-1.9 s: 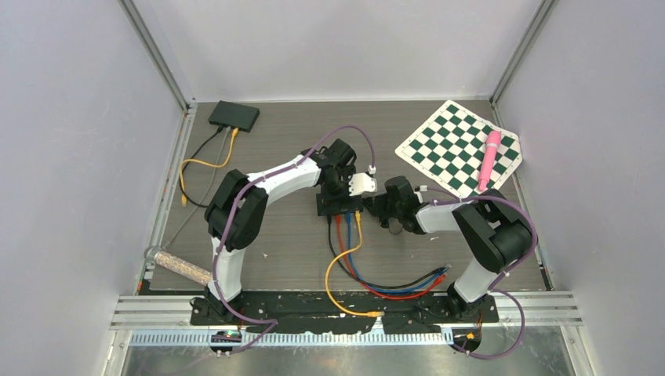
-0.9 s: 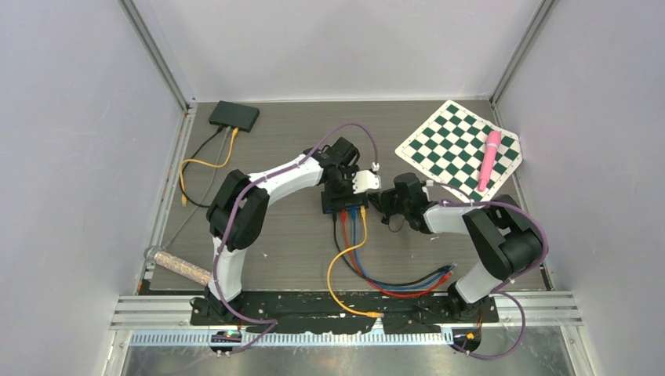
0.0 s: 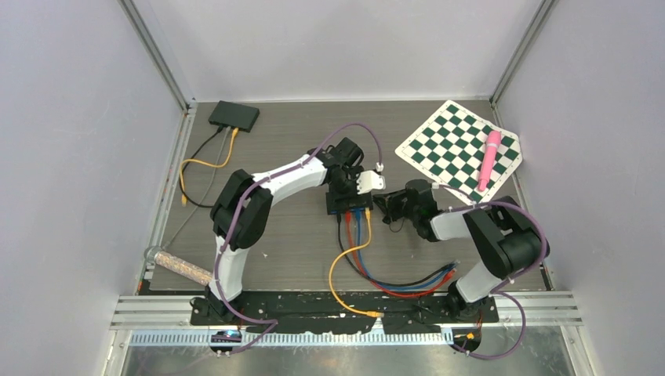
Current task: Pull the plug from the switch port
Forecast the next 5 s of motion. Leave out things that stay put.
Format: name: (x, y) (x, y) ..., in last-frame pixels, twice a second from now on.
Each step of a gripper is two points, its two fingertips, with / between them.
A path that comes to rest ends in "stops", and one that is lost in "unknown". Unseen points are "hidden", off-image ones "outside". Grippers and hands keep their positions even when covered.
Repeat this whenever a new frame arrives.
robot's left gripper: (344, 191)/(345, 209) (344, 191)/(345, 209) (346, 192)/(347, 210) (343, 193)/(345, 211) (340, 192)/(345, 218) (338, 171)/(350, 199) (312, 153)/(336, 172) (303, 152)/(331, 167) (302, 156)/(329, 171) (305, 165)/(332, 178) (331, 172)/(347, 195)
robot's right gripper: (376, 196)/(376, 198) (377, 198)/(377, 200) (379, 199)/(380, 201) (394, 197)/(394, 199) (401, 180)/(402, 181) (392, 191)/(396, 193) (386, 187)/(408, 194) (416, 186)/(432, 194) (408, 193)/(418, 198) (408, 171)/(426, 176) (370, 206)/(382, 211)

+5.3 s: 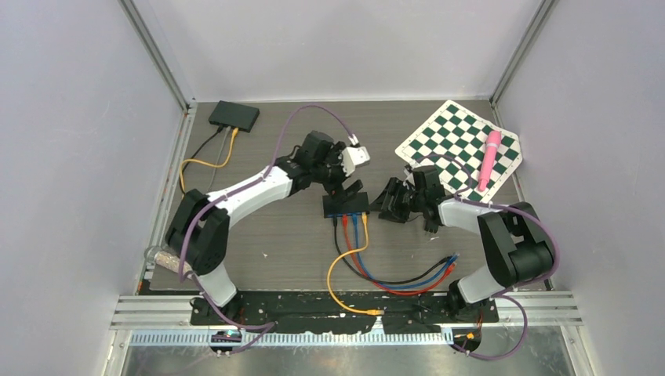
robot's left gripper: (345, 172)/(355, 198) (344, 189)/(352, 215) (344, 192)/(352, 217) stops
robot's right gripper: (368, 208)/(378, 215) (366, 207)/(376, 214) (365, 208)/(373, 216) (361, 209)/(369, 216) stops

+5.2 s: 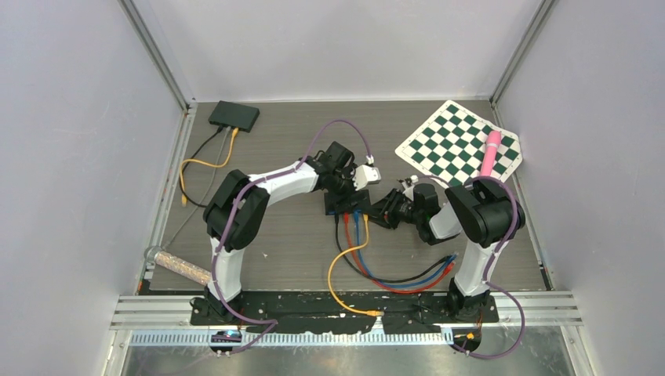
yellow ethernet cable: (350, 269) (350, 269) (350, 269) (350, 271) (349, 273) (362, 263) (385, 238) (412, 219) (411, 214) (411, 208) (415, 208)
robot's right gripper: (363, 210)/(366, 215) (364, 211)/(365, 214) (365, 213)/(367, 214) (364, 216)/(366, 217) (365, 219)/(367, 220) (376, 226)/(378, 227) (409, 172)/(411, 171) (451, 155)/(454, 155) (444, 164)/(447, 164) (421, 159)/(423, 159) (409, 155)/(423, 159)

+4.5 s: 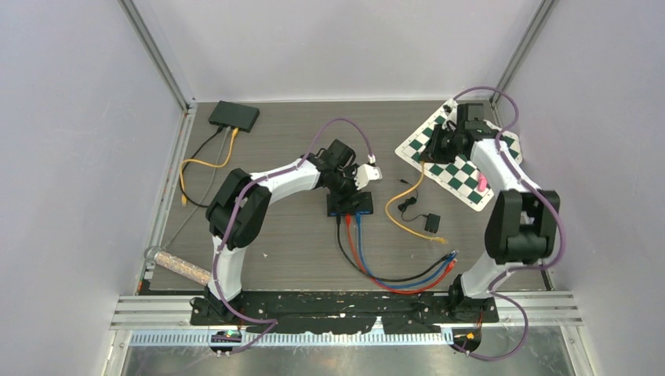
robot's left gripper: (350, 195)/(354, 212) (349, 194)/(354, 212) (350, 195)/(354, 212) (349, 194)/(354, 212) (340, 189)/(347, 214) (330, 182)/(336, 208) (331, 188)/(337, 213) (328, 192)/(334, 217) (327, 191)/(332, 216) (331, 194)/(335, 217) (332, 198)/(338, 217)
robot's right gripper: (420, 159)/(422, 160) (409, 155)/(425, 159) (408, 174)/(424, 178) (393, 205)/(407, 209) (382, 210)/(396, 214) (371, 214)/(385, 217) (370, 212)/(384, 216) (369, 212)/(383, 216) (366, 212)/(380, 216) stops

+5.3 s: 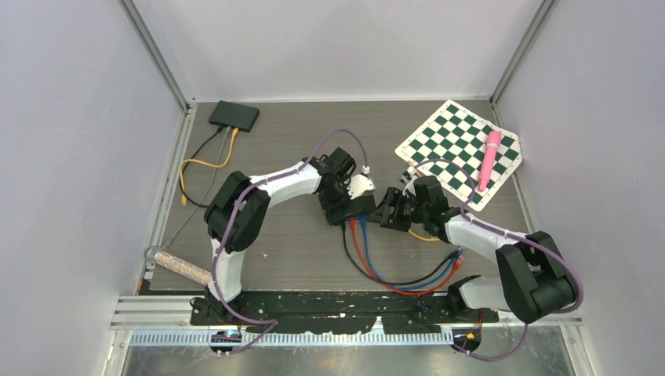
robot's right gripper: (367, 219)/(380, 224) (365, 222)/(376, 226) (363, 222)/(372, 226) (370, 207)/(378, 210) (363, 227)/(371, 230) (359, 220)/(368, 224) stops

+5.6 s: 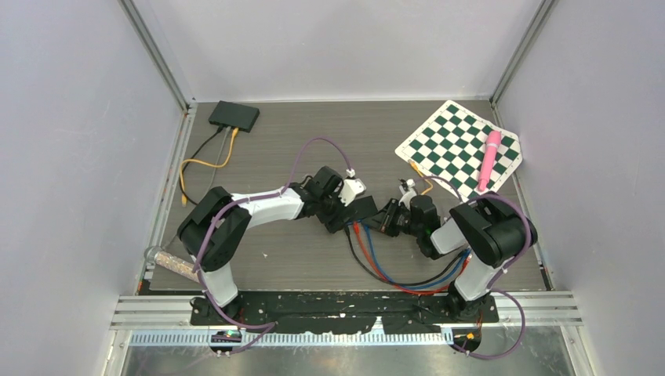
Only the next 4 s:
blue ethernet cable: (407, 265) (407, 265) (407, 265) (406, 267) (410, 265) (415, 248) (418, 234) (421, 226) (424, 219)
robot's left gripper: (330, 210)/(342, 227) (331, 211)/(342, 228) (330, 211)/(341, 227) (329, 211)/(341, 227) (328, 209)/(344, 230) (321, 215)/(339, 235) (319, 210)/(339, 230) (315, 203)/(337, 222) (314, 203)/(337, 221)
robot's right gripper: (363, 223)/(364, 223) (361, 221)/(365, 224) (361, 222)/(363, 222) (358, 231)/(360, 231) (367, 230)/(368, 230) (383, 202)/(385, 202) (418, 172)/(420, 171) (440, 154)/(443, 153) (385, 161)/(388, 160)

